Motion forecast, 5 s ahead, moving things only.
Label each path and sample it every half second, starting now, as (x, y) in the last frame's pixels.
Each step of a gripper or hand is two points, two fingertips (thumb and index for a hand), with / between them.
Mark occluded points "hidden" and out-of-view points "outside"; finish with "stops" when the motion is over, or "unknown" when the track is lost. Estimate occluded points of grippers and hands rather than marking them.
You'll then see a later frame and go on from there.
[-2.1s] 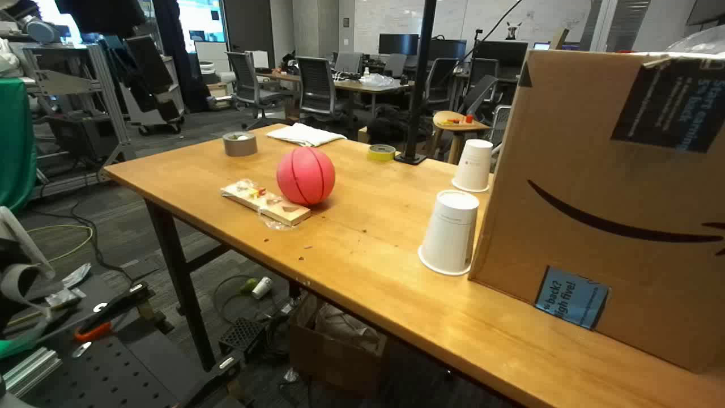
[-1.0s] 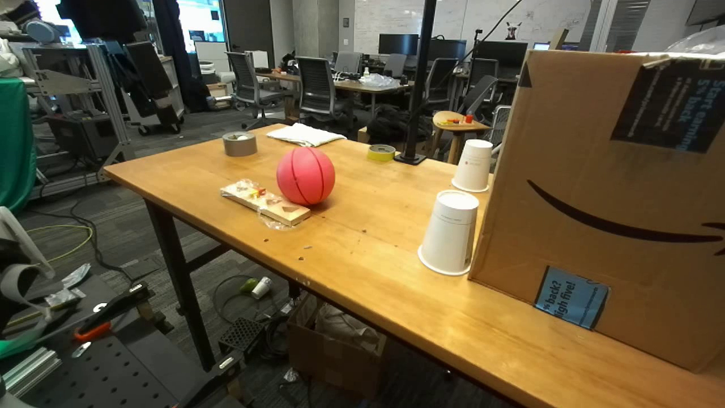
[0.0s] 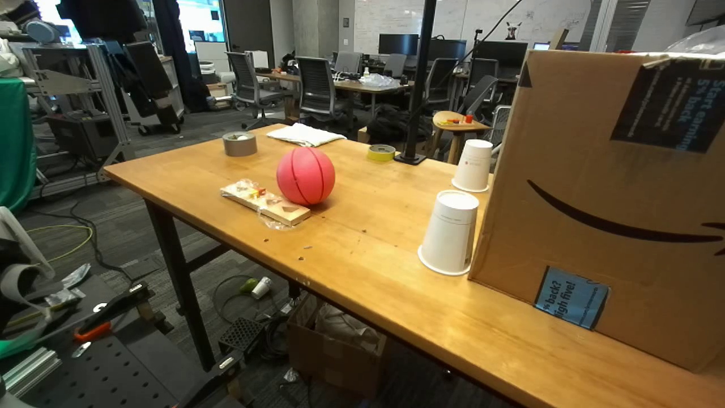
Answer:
gripper: (171, 124)/(150, 117) (160, 119)/(142, 113) (132, 123)/(121, 116) (150, 122)/(133, 116) (177, 127)/(156, 122) (199, 132)/(177, 127) (226, 146)/(202, 141) (250, 160)/(227, 156) (254, 173)/(233, 169) (258, 178)/(243, 171) (276, 168)/(261, 161)

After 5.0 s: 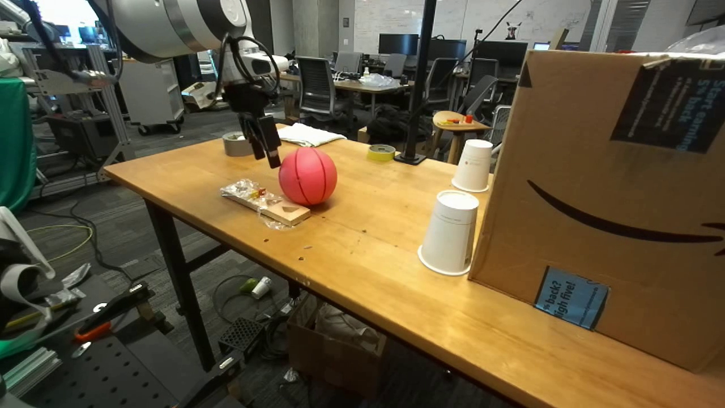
pink toy basketball: (308, 177) (315, 171) (336, 163) (355, 163) (360, 178) (355, 197) (348, 203) (347, 191) (353, 174) (343, 171) (327, 176)
human hand: outside outside (34, 82)/(77, 92) (9, 83)/(37, 89) outside outside outside outside outside outside outside
gripper: (276, 168)/(261, 161) (290, 166)/(273, 157) (322, 142)/(299, 140) (335, 127)/(313, 129) (291, 146)/(273, 146) (277, 131)/(268, 132) (256, 132)/(260, 134) (253, 150)/(261, 152) (257, 160)/(266, 158) (272, 165)/(275, 159) (284, 175)/(284, 169)

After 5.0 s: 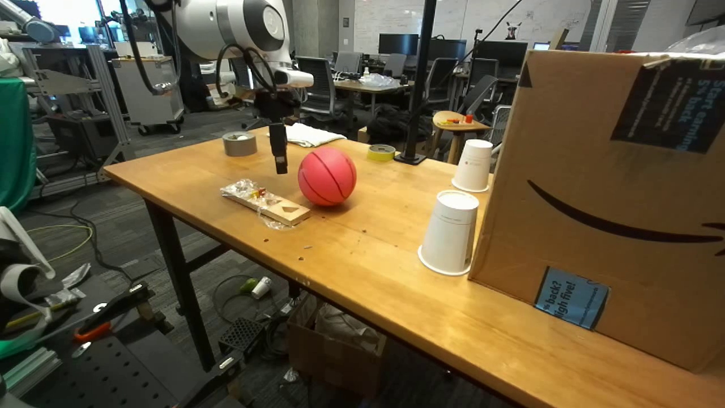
pink toy basketball: (327, 176) (336, 185) (348, 186) (341, 181) (336, 181) (333, 183) (343, 183) (348, 183) (340, 183) (333, 184) (330, 184)
gripper: (284, 175)/(284, 169) (292, 170)/(294, 167) (285, 168)/(289, 166) (286, 170)/(292, 168) (292, 172)/(295, 169) (307, 175)/(308, 171) (320, 167)/(318, 163) (272, 163)/(270, 158) (229, 180)/(231, 172) (251, 174)/(250, 163) (283, 180)/(279, 169)

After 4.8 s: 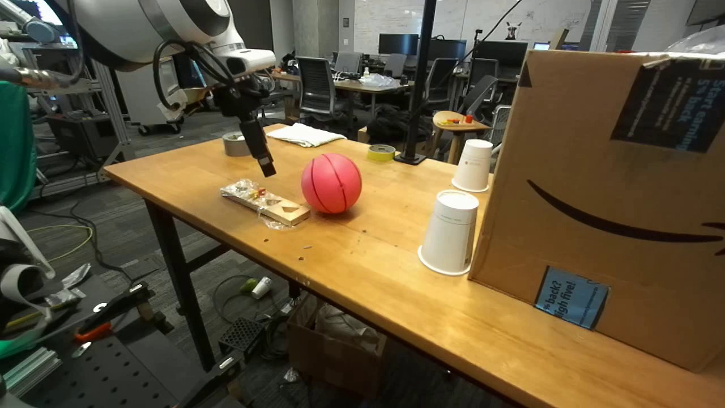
pink toy basketball: (332, 184) (326, 184) (330, 185) (335, 184) (364, 178) (375, 178) (353, 184) (350, 187) (361, 186) (362, 180) (349, 177)
gripper: (271, 176)/(268, 165) (287, 183)/(283, 173) (287, 184)/(283, 174) (303, 176)/(297, 166) (356, 152)/(344, 143) (380, 132)/(366, 123) (318, 135)/(307, 126) (293, 130)/(293, 125) (286, 136)/(294, 132) (299, 157)/(310, 152) (302, 190)/(315, 182)

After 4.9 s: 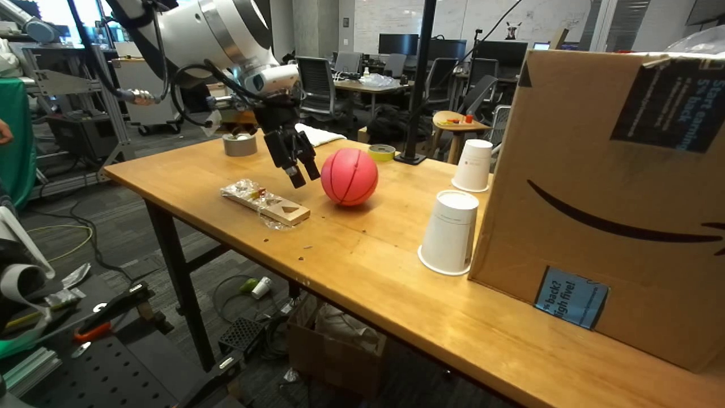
pink toy basketball: (349, 177) (348, 179) (362, 180) (369, 181) (356, 181) (344, 181) (346, 180) (350, 180) (350, 181) (353, 180) (367, 176)
human hand: (5, 126)/(10, 139) (1, 126)/(5, 137) outside outside outside (9, 143)/(15, 160) (11, 139)/(19, 157) (11, 134)/(18, 151) (6, 132)/(11, 146) outside outside
gripper: (303, 187)/(316, 180) (313, 177)/(322, 168) (348, 154)/(346, 147) (365, 152)/(360, 145) (353, 158)/(349, 148) (304, 162)/(309, 152) (295, 151)/(304, 143) (301, 156)/(313, 151) (316, 171)/(328, 165) (338, 180)/(346, 173) (356, 168)/(357, 161)

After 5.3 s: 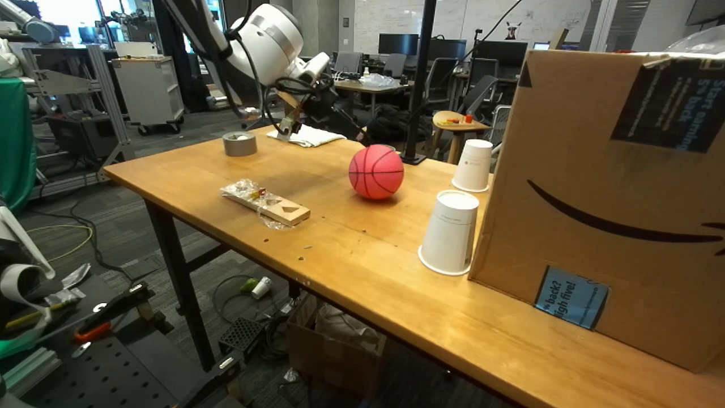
pink toy basketball: (376, 172) (372, 169) (342, 172) (310, 180) (300, 186) (300, 186) (314, 178) (318, 176) (319, 180) (328, 184) (355, 181)
human hand: outside outside (15, 140)/(24, 160) (13, 142)/(22, 161) (10, 144)/(19, 162) (9, 146)/(16, 163) (7, 148)/(13, 165) (12, 144)/(21, 163) (8, 139)/(15, 155) (2, 135)/(7, 147) outside
gripper: (370, 147)/(365, 140) (378, 125)/(371, 119) (323, 147)/(324, 140) (303, 151)/(312, 146) (291, 160)/(305, 156) (288, 160)/(302, 156) (285, 147)/(295, 143) (286, 143)/(296, 141) (281, 161)/(296, 162) (311, 172)/(323, 170) (382, 147)/(381, 143)

